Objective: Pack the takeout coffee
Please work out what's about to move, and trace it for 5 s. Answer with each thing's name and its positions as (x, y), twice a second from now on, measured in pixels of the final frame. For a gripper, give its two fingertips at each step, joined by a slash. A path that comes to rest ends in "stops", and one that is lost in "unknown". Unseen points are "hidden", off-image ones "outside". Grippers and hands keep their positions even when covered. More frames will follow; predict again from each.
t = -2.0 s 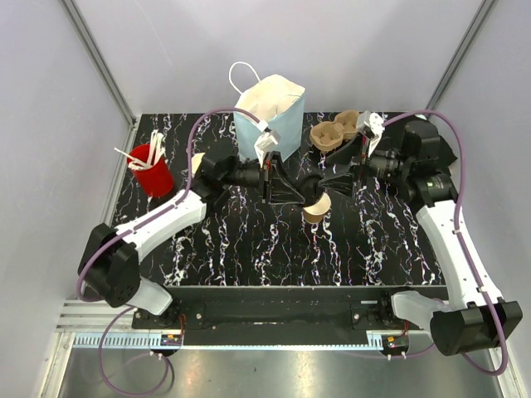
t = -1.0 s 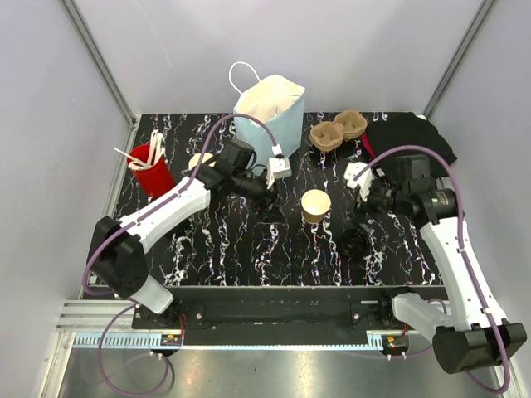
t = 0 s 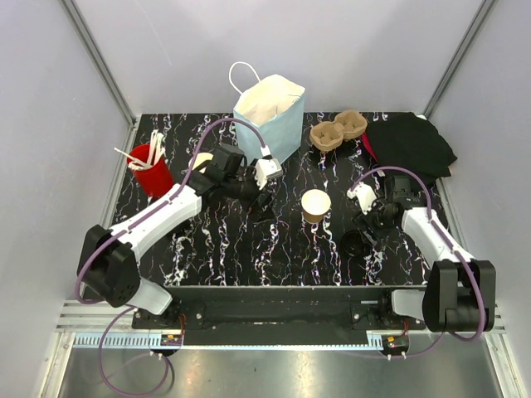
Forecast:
black plastic lid: (356, 243) (356, 243) (356, 243) (356, 243) (356, 243) (358, 240) (359, 236) (359, 236) (359, 236) (361, 235) (363, 230)
robot's left gripper: (265, 193)/(275, 216) (262, 193)/(273, 216) (259, 191)/(271, 213) (256, 190)/(268, 211) stops
robot's right gripper: (364, 239)/(375, 228) (364, 243)/(370, 236) (365, 220)/(369, 215) (364, 241)/(371, 232) (363, 244)/(368, 238) (364, 237)/(366, 235) (365, 212)/(367, 209) (361, 221)/(372, 210) (364, 245)/(376, 237) (370, 239)/(376, 235) (373, 228)/(374, 227)

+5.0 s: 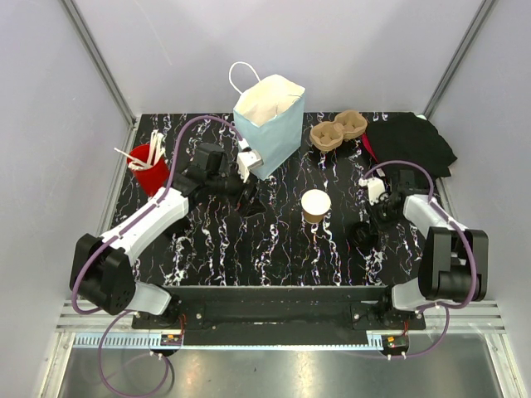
black plastic lid: (363, 235) (364, 169) (329, 148) (311, 151) (300, 154) (299, 155) (297, 157) (278, 151) (238, 140) (250, 162) (290, 199)
robot's left gripper: (254, 189)/(266, 209) (272, 189)/(281, 203) (290, 166)/(297, 176) (292, 156)/(299, 166) (296, 162)/(302, 169) (297, 166)/(299, 168) (295, 168)/(297, 170) (277, 161)/(280, 165) (224, 140)/(228, 146) (234, 155)/(235, 160) (282, 189)/(280, 191)
robot's right gripper: (372, 231)/(374, 230) (381, 165)/(382, 164) (344, 139)/(346, 138) (314, 147)/(315, 146) (311, 148)/(313, 147) (311, 148)/(313, 147) (307, 153)/(322, 143) (313, 152)/(336, 128) (318, 145)/(340, 120) (322, 174)/(329, 141) (325, 218)/(323, 185)

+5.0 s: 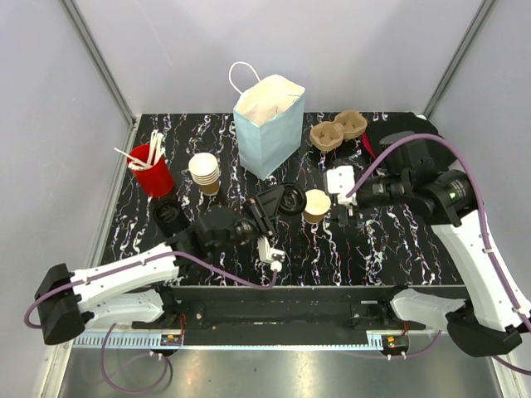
black plastic lid: (290, 199) (309, 210) (310, 208) (311, 207) (312, 206) (321, 197) (322, 190) (318, 192) (315, 198) stops
robot's left gripper: (282, 189)/(280, 191) (302, 199)/(299, 200) (303, 194)/(301, 196) (303, 195)/(301, 197) (307, 183)/(298, 191) (213, 108)/(220, 138) (224, 148)/(245, 174) (252, 172)/(270, 191) stops
robot's right gripper: (325, 218)/(323, 186) (318, 227)/(316, 205) (313, 232)/(312, 212) (310, 221)/(310, 215) (312, 220)/(312, 218) (321, 208)/(321, 206) (317, 197)/(317, 197) (312, 197)/(312, 196) (311, 203)/(312, 202) (311, 206)/(311, 206) (312, 209)/(312, 208)

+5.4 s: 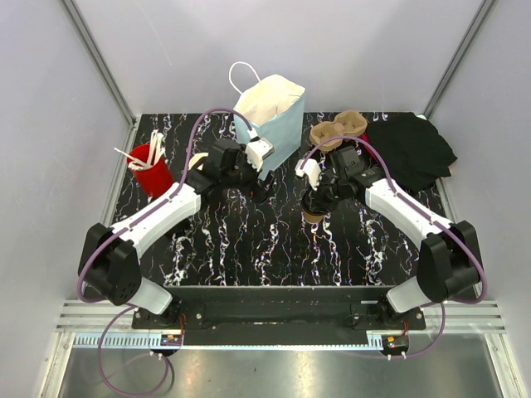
robot's left gripper: (255, 174)/(274, 192) (255, 175)/(274, 193) (255, 175)/(274, 193) (256, 176)/(274, 194) (275, 182)/(291, 199) (298, 178)/(313, 190) (303, 184)/(318, 194) (306, 189)/(317, 195) stops
robot's right gripper: (311, 208)/(312, 207) (311, 208)/(311, 207) (310, 211)/(312, 205) (309, 206)/(314, 194) (324, 194)/(337, 176) (337, 198)/(352, 186) (340, 199)/(354, 188) (339, 199)/(351, 190) (334, 193)/(342, 187) (336, 188)/(340, 187) (332, 189)/(335, 189)

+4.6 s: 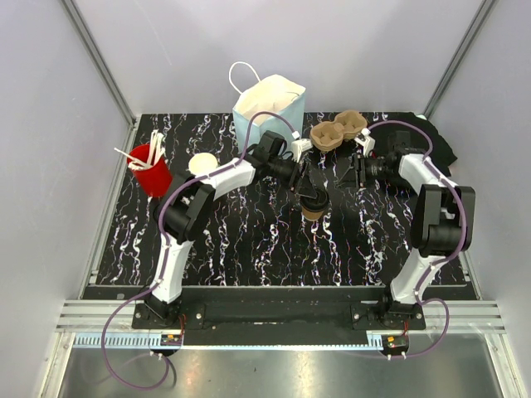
light blue paper bag: (269, 126) (269, 126) (269, 126) (269, 126) (269, 126) (269, 126) (269, 126) (267, 123) (266, 122) (264, 119) (262, 116)
robot's left gripper: (308, 192)/(316, 196) (308, 192)/(316, 197) (308, 193)/(316, 197) (308, 193)/(316, 198) (308, 194)/(316, 199) (308, 194)/(316, 199) (307, 194)/(315, 198) (307, 194)/(315, 198) (306, 193)/(314, 197) (299, 190)/(311, 193) (295, 187)/(305, 188)
robot's right gripper: (335, 187)/(339, 187) (332, 188)/(334, 189) (326, 192)/(329, 192) (326, 193)/(327, 194) (324, 194)/(325, 194) (324, 191)/(330, 191) (323, 190)/(330, 191) (320, 196)/(325, 198) stops

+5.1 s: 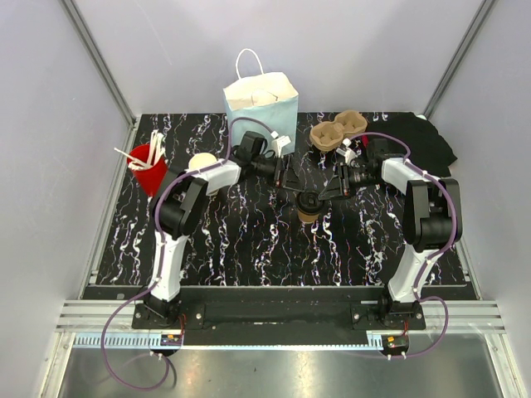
robot's left gripper: (295, 189)/(304, 189) (291, 190)/(300, 190) (291, 190)/(299, 191) (295, 193)/(298, 193) (297, 194)/(299, 194) (297, 196)/(299, 196) (292, 193)/(298, 196) (285, 188)/(291, 191) (286, 203)/(292, 206) (291, 209)/(296, 212) (293, 211)/(296, 212)

